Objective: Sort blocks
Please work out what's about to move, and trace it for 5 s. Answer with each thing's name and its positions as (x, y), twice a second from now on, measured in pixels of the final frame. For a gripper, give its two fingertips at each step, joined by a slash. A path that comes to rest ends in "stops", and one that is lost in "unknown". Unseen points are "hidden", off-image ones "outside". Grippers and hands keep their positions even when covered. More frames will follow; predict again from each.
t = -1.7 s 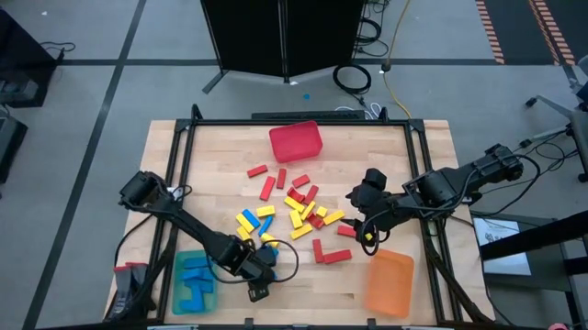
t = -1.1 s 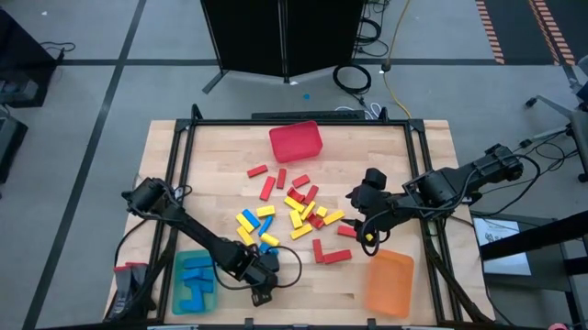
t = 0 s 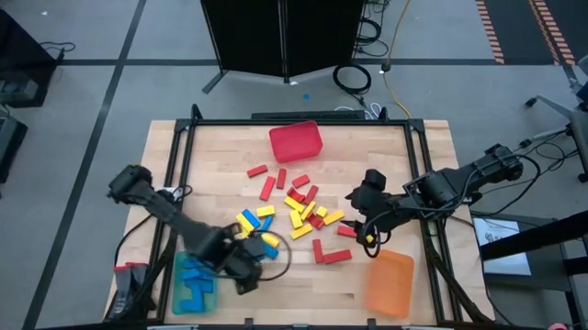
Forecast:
robot's left gripper: (249, 258)/(251, 265) (186, 284)/(189, 291) (185, 305)/(187, 312) (193, 297)/(194, 304) (191, 290)/(194, 303) (223, 233)/(229, 246) (270, 232)/(267, 245) (269, 244)/(264, 256) (271, 245)/(266, 256) (271, 245)/(266, 256) (263, 244)/(260, 254)
robot's right gripper: (341, 220)/(346, 198) (338, 221)/(344, 200) (333, 223)/(339, 202) (327, 232)/(333, 211) (327, 238)/(331, 216) (327, 238)/(331, 216) (341, 240)/(344, 218) (354, 253)/(355, 230) stops

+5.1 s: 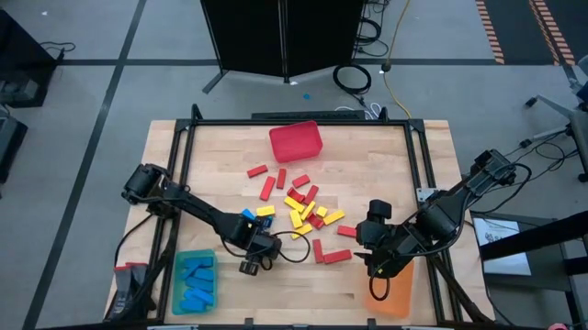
blue block: hidden hidden (243, 258) hidden hidden hidden hidden hidden hidden (192, 302) (192, 302)
robot's left gripper: (265, 245)/(262, 254) (266, 248)/(265, 257) (237, 255)/(237, 264) (191, 284)/(193, 294) (184, 294)/(186, 303) (183, 301)/(184, 312) (179, 296)/(180, 307) (182, 300)/(183, 311) (184, 296)/(184, 313) (210, 252)/(216, 266) (251, 210)/(263, 217)

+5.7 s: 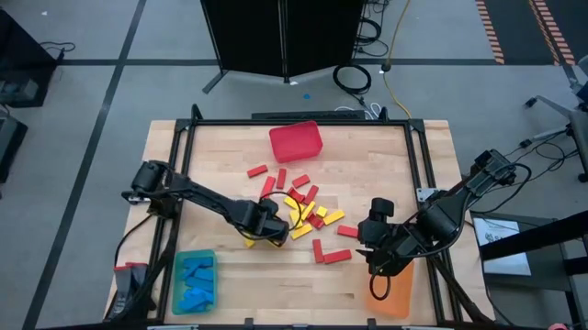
yellow cylinder block: (269, 238) (262, 247) (256, 253) (253, 258) stops
robot's left gripper: (261, 222)/(273, 229) (265, 223)/(270, 227) (279, 218)/(281, 220) (235, 240)/(237, 244) (194, 276)/(195, 279) (188, 281)/(190, 284) (189, 280)/(193, 291) (220, 242)/(228, 251) (251, 205)/(258, 214) (251, 209)/(255, 219) (256, 213)/(258, 224)

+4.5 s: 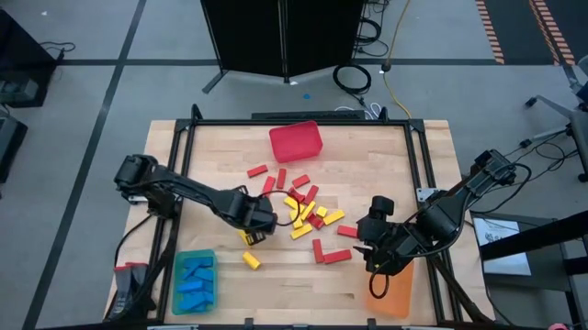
robot's left gripper: (251, 209)/(255, 219) (256, 213)/(258, 224) (257, 207)/(261, 217) (237, 219)/(245, 227) (229, 224)/(238, 231) (230, 227)/(239, 232) (234, 229)/(243, 234) (235, 233)/(244, 239) (237, 237)/(243, 240) (243, 239)/(248, 243) (210, 271)/(213, 278)

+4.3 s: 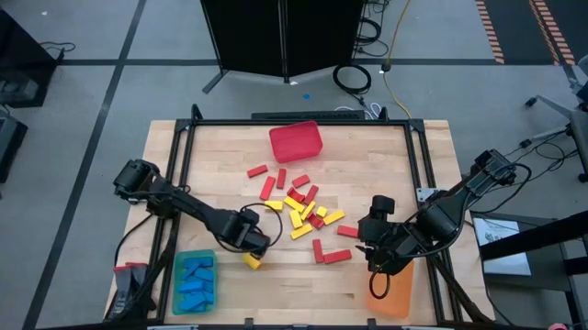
robot's left gripper: (242, 237)/(247, 241) (228, 258)/(232, 264) (192, 280)/(195, 286) (186, 277)/(192, 288) (191, 276)/(200, 291) (216, 242)/(225, 256) (219, 240)/(227, 255) (221, 236)/(229, 251) (227, 226)/(237, 239) (231, 220)/(241, 232) (231, 221)/(241, 233)
robot's right gripper: (356, 245)/(359, 222) (356, 245)/(359, 222) (355, 245)/(358, 222) (353, 247)/(356, 224) (341, 251)/(344, 230) (337, 271)/(332, 251) (341, 262)/(338, 249) (337, 246)/(335, 240) (317, 168)/(319, 162) (294, 133)/(298, 128) (299, 140)/(302, 136)

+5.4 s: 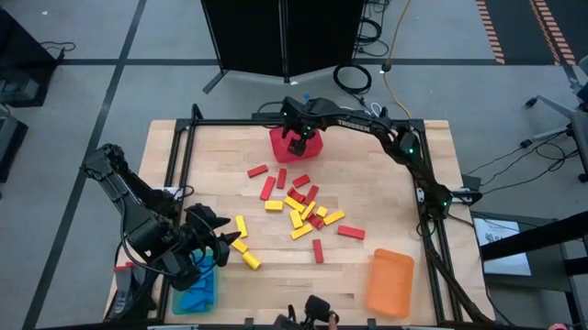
robot's left gripper: (230, 220)/(241, 232) (230, 220)/(241, 232) (231, 220)/(241, 232) (231, 220)/(242, 232) (231, 220)/(242, 232) (235, 230)/(246, 243) stops
robot's right gripper: (297, 145)/(304, 130) (275, 151)/(273, 131) (268, 163)/(266, 146) (253, 170)/(256, 155) (268, 196)/(261, 182) (270, 197)/(262, 184) (269, 192)/(265, 186) (269, 188)/(269, 188) (273, 195)/(270, 190) (268, 190)/(262, 177) (271, 191)/(269, 186)

